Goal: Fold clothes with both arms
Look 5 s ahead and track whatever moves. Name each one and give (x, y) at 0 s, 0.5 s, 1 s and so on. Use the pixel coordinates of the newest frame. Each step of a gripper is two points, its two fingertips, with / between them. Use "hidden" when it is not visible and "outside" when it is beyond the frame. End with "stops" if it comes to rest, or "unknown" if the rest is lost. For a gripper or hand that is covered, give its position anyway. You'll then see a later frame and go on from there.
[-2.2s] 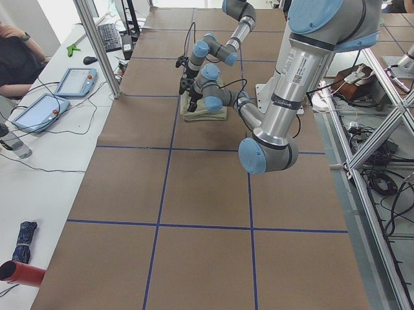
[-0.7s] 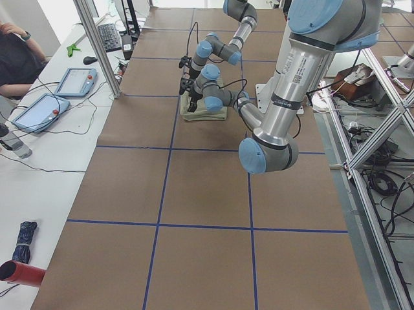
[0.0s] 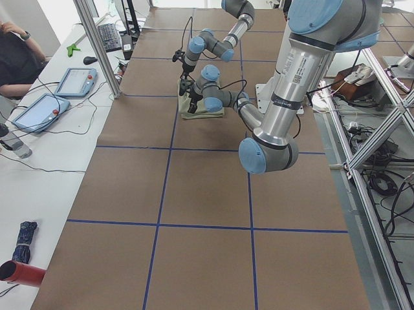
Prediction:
robot's left gripper: (189, 112)/(190, 98) (190, 114)/(190, 100) (190, 116)/(188, 103) (188, 112)/(188, 109) (183, 114)/(183, 114) (179, 117)/(180, 112) (171, 125)/(178, 112) (160, 152)/(173, 139) (172, 198)/(180, 177) (182, 207)/(187, 184) (184, 212)/(189, 189)
robot's right gripper: (183, 81)/(183, 81) (179, 80)/(182, 74) (177, 71)/(181, 63) (177, 70)/(181, 62) (178, 70)/(182, 62) (177, 66)/(180, 58) (181, 39)/(180, 30) (194, 12)/(192, 5) (210, 8)/(210, 2) (215, 8)/(215, 3) (216, 8)/(215, 3)

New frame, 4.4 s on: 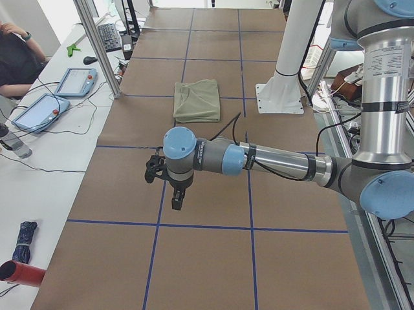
robot's left gripper: (182, 207)/(187, 184) (183, 210)/(188, 188) (190, 222)/(194, 199) stops

